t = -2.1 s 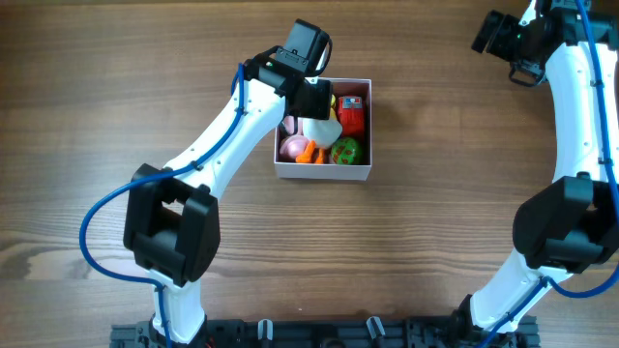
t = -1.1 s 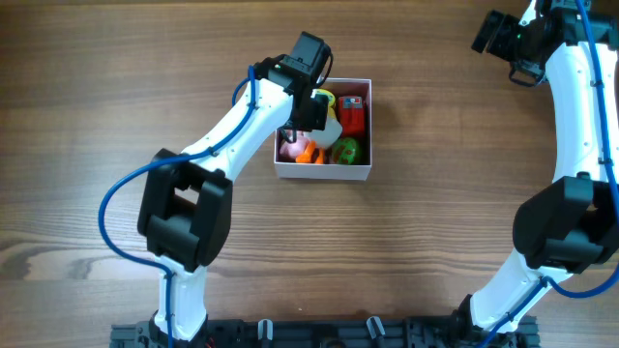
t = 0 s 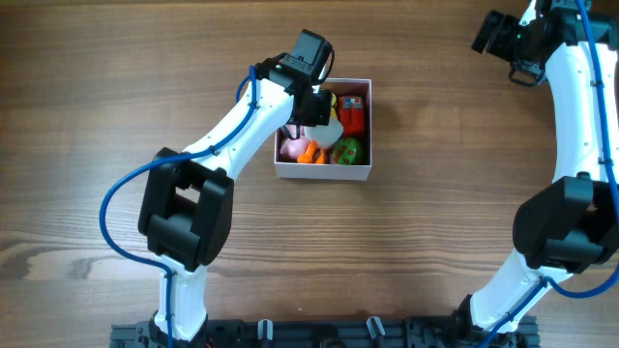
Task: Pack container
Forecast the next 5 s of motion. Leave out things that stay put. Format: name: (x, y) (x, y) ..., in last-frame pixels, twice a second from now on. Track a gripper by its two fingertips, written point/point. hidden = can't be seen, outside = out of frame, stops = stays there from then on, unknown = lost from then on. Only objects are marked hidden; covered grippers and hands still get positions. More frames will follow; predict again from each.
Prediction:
robot's left gripper: (315, 113)/(315, 113) (323, 113)/(323, 113) (353, 105)/(354, 105) (282, 87)/(325, 88) (179, 97)/(231, 88) (115, 196)/(176, 179) (76, 283)/(140, 275) (77, 282)/(146, 277) (86, 214)/(157, 209) (104, 201)/(168, 196) (124, 187)/(182, 182)

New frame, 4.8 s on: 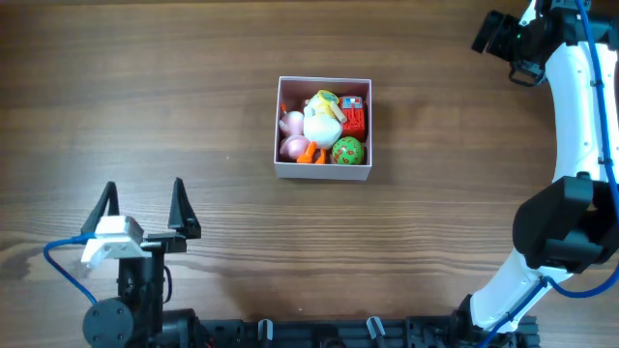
robot's left gripper: (112, 189)/(173, 185) (135, 182)/(190, 178) (160, 187)/(210, 187) stops
robot's right gripper: (479, 39)/(524, 60) (479, 39)/(524, 59) (479, 39)/(524, 59) (479, 39)/(524, 59) (479, 39)/(524, 59) (479, 39)/(524, 59) (479, 39)/(524, 60) (492, 35)/(540, 55) outside (536, 24)/outside (495, 132)/(573, 126)

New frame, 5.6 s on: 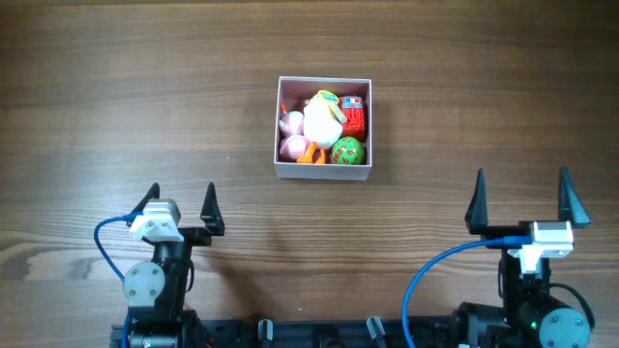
robot's right gripper: (483, 169)/(558, 165) (466, 168)/(533, 163) (447, 177)/(505, 168) (440, 182)/(496, 171) stops

